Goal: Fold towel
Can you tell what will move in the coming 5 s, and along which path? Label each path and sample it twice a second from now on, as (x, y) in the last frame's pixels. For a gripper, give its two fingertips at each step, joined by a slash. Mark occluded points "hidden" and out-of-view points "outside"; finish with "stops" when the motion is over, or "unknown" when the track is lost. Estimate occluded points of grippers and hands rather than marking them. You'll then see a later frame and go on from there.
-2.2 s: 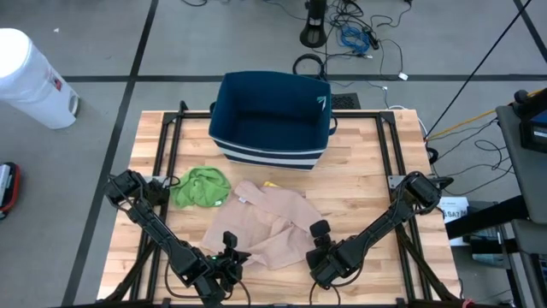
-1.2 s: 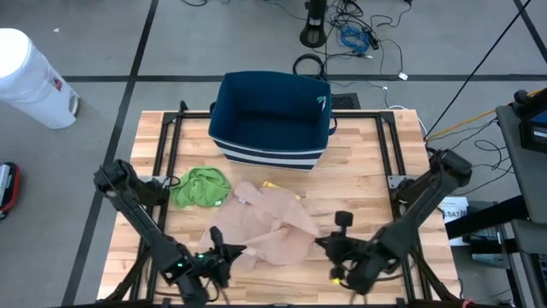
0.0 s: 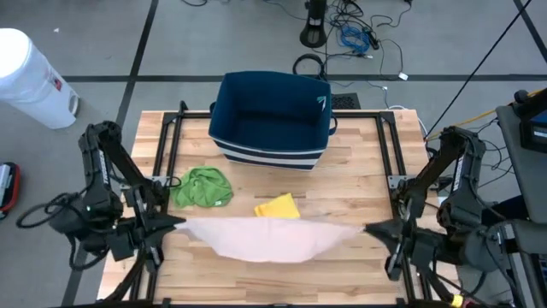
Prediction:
pink towel: (268, 238) (279, 207) (285, 197) (287, 206) (286, 236) (290, 245) (288, 247) (286, 246) (287, 238) (287, 230) (287, 223)
yellow cloth: (279, 212) (279, 228) (279, 226) (279, 225) hidden hidden hidden hidden hidden hidden hidden
robot's left gripper: (188, 220)/(188, 220) (208, 169)/(208, 169) (211, 143)/(211, 143) (218, 211)/(218, 211) (225, 246)/(225, 246) (221, 273)/(221, 273) (232, 285)/(232, 285) (239, 288)/(239, 288) (240, 250)/(240, 250) (239, 221)/(239, 221) (240, 201)/(240, 201)
robot's right gripper: (363, 226)/(363, 226) (370, 181)/(370, 181) (376, 160)/(376, 160) (360, 247)/(360, 247) (361, 269)/(361, 269) (368, 295)/(368, 295) (359, 301)/(359, 301) outside (347, 280)/(347, 280) (342, 238)/(342, 238) (335, 214)/(335, 214)

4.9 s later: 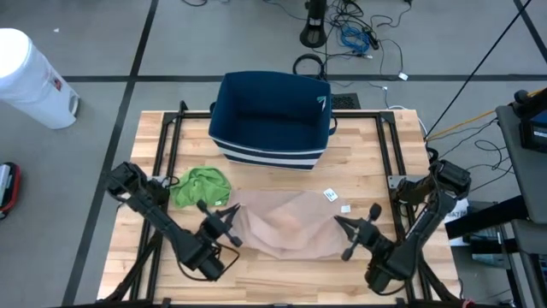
robot's left gripper: (240, 204)/(240, 204) (241, 191)/(241, 191) (236, 194)/(236, 194) (234, 196)/(234, 196) (231, 199)/(233, 202) (238, 220)/(240, 225) (240, 245)/(240, 250) (238, 248)/(237, 254) (237, 249)/(236, 255) (236, 246)/(236, 251) (235, 245)/(234, 249)
robot's right gripper: (336, 216)/(336, 216) (335, 205)/(335, 205) (335, 187)/(335, 187) (334, 176)/(334, 176) (341, 194)/(345, 188) (336, 239)/(338, 228) (337, 249)/(338, 241) (337, 248)/(338, 239) (337, 246)/(337, 243) (340, 252)/(340, 252) (344, 257)/(344, 257)

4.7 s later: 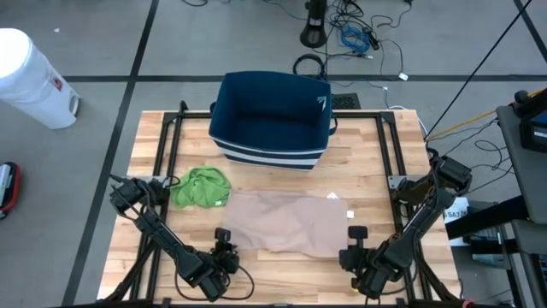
pink towel: (286, 223) (288, 225) (289, 228) (291, 234) (291, 234) (291, 234) (289, 235) (285, 238) stops
robot's left gripper: (236, 244)/(235, 249) (234, 248)/(234, 249) (228, 256)/(228, 256) (228, 262)/(228, 262) (236, 253)/(236, 253) (237, 257)/(236, 260) (235, 262)/(235, 262) (229, 264)/(229, 264) (230, 262)/(229, 263) (246, 259)/(246, 260) (273, 249)/(272, 251)
robot's right gripper: (342, 254)/(342, 254) (348, 256)/(348, 256) (351, 259)/(351, 259) (353, 273)/(352, 268) (349, 278)/(348, 267) (350, 278)/(349, 267) (350, 276)/(349, 269) (351, 276)/(350, 270) (347, 279)/(346, 268) (346, 275)/(346, 271) (345, 275)/(345, 275)

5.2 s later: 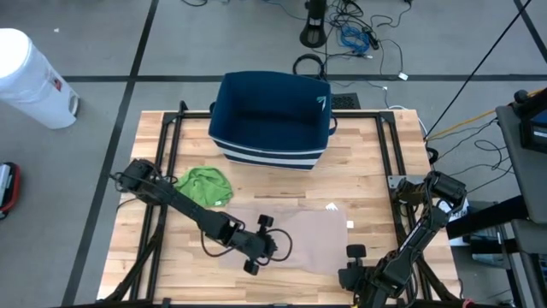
robot's right gripper: (343, 277)/(343, 273) (346, 275)/(346, 265) (340, 270)/(340, 270) (316, 252)/(316, 252) (300, 259)/(299, 255) (326, 255)/(326, 241) (333, 241)/(334, 231) (331, 237)/(331, 228) (329, 239)/(328, 229) (325, 232)/(325, 231) (322, 230)/(322, 230)

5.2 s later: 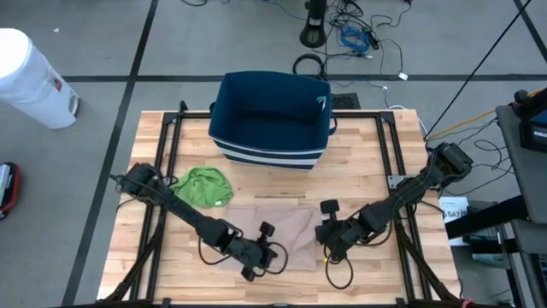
robot's left gripper: (277, 256)/(277, 258) (258, 254)/(257, 256) (257, 255)/(257, 257) (259, 252)/(259, 254) (260, 253)/(260, 255) (259, 274)/(258, 276) (259, 273)/(258, 274) (259, 275)/(259, 276) (250, 278)/(249, 279) (232, 281)/(232, 282) (219, 269)/(219, 270)
robot's right gripper: (317, 231)/(317, 231) (303, 224)/(303, 224) (295, 221)/(294, 221) (290, 221)/(286, 212) (297, 240)/(293, 228) (307, 280)/(302, 268) (314, 274)/(312, 264) (307, 275)/(305, 267) (303, 277)/(300, 269) (301, 274)/(299, 266) (295, 270)/(293, 262)

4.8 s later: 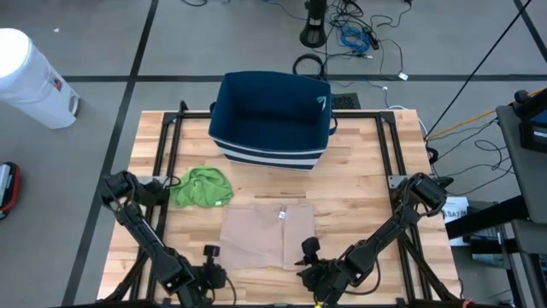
robot's left gripper: (225, 276)/(225, 277) (223, 264)/(221, 270) (224, 264)/(222, 273) (225, 262)/(225, 262) (230, 259)/(230, 259) (235, 263)/(235, 263) (237, 262)/(237, 262) (240, 267)/(240, 267) (238, 277)/(238, 277) (239, 276)/(239, 276) (243, 272)/(243, 272)
robot's right gripper: (297, 272)/(295, 263) (295, 270)/(293, 262) (295, 270)/(293, 262) (296, 273)/(294, 265) (291, 270)/(289, 262) (269, 261)/(267, 252) (260, 256)/(259, 248) (260, 259)/(259, 250) (259, 251)/(257, 241) (248, 232)/(246, 224) (239, 229)/(237, 221)

